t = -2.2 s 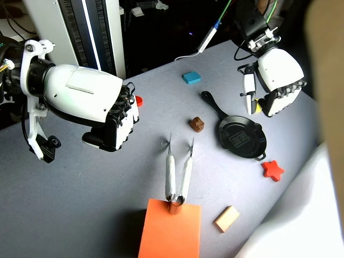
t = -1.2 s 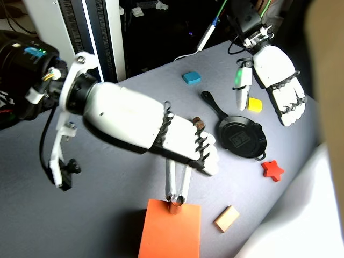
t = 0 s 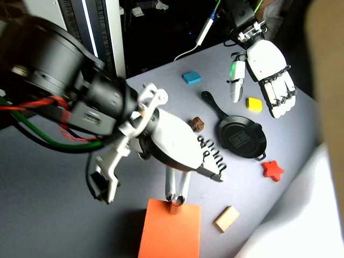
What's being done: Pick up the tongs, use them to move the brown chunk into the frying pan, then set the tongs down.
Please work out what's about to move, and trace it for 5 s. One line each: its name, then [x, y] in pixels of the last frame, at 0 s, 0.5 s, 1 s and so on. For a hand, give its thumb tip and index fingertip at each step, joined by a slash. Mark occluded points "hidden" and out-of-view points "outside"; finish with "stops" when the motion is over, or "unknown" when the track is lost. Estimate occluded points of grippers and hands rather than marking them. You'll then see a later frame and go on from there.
metal tongs with white handles: [178, 176] [178, 176] [178, 176] [178, 176] [177, 176] [176, 175] [178, 163] [181, 134] [184, 105] [168, 131] [165, 129]
orange box: [171, 231] [171, 231] [171, 231] [171, 231] [170, 231] [166, 232] [161, 232] stops
left robot hand: [153, 157]/[211, 152] [159, 168]/[210, 163] [160, 177]/[209, 170] [160, 182]/[207, 174] [161, 184]/[201, 177] [163, 185]/[191, 180] [165, 177]/[189, 170] [167, 154]/[191, 145] [169, 132]/[192, 119] [138, 154]/[173, 141] [132, 144]/[168, 138]
right robot hand: [235, 101]/[276, 117] [237, 101]/[279, 116] [238, 102]/[281, 116] [240, 102]/[283, 115] stops

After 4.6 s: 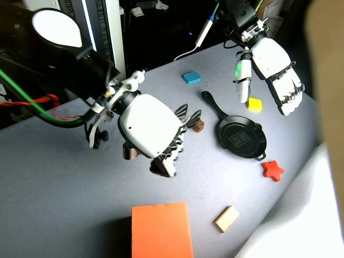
metal tongs with white handles: [163, 134] [166, 127] [182, 127] [183, 129] [180, 131] [179, 132] [179, 133] [179, 133] [178, 134] [174, 135] [173, 135]
left robot hand: [131, 155]/[168, 144] [132, 142]/[168, 137] [153, 142]/[185, 136] [155, 144]/[186, 137] [153, 147]/[183, 140] [153, 148]/[183, 140] [154, 149]/[184, 140] [157, 150]/[184, 140] [156, 151]/[183, 141] [151, 151]/[178, 142] [151, 150]/[175, 142]

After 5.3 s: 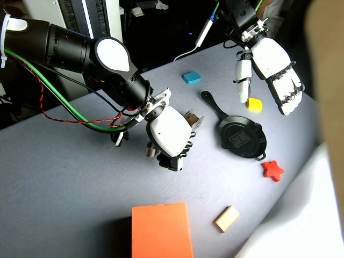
metal tongs with white handles: [174, 135] [175, 128] [191, 131] [208, 133] [217, 135] [221, 136] [221, 136] [218, 135] [216, 136] [216, 133] [200, 127]
brown chunk: [192, 120] [198, 123] [213, 126] [228, 128] [237, 129] [243, 130] [243, 130] [237, 129] [232, 132] stops
left robot hand: [152, 149]/[174, 142] [145, 133]/[174, 137] [163, 137]/[192, 140] [181, 140]/[210, 142] [191, 143]/[220, 144] [194, 144]/[223, 146] [195, 145]/[223, 146] [193, 145]/[221, 145] [194, 147]/[222, 145] [193, 143]/[223, 144] [174, 137]/[209, 139]

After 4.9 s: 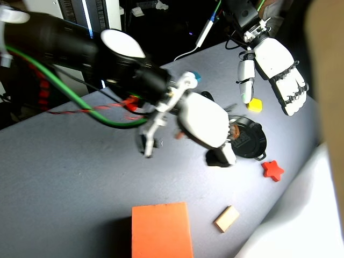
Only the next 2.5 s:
metal tongs with white handles: [207, 125] [171, 134] [165, 142] [169, 146] [166, 142] [165, 141]
left robot hand: [183, 135]/[216, 137] [141, 144]/[178, 145] [136, 154]/[178, 150] [138, 156]/[181, 150] [131, 148]/[174, 146] [117, 136]/[157, 137]
right robot hand: [246, 103]/[290, 115] [246, 102]/[290, 114] [245, 102]/[288, 115] [244, 103]/[287, 115] [239, 102]/[281, 116] [234, 102]/[267, 117]

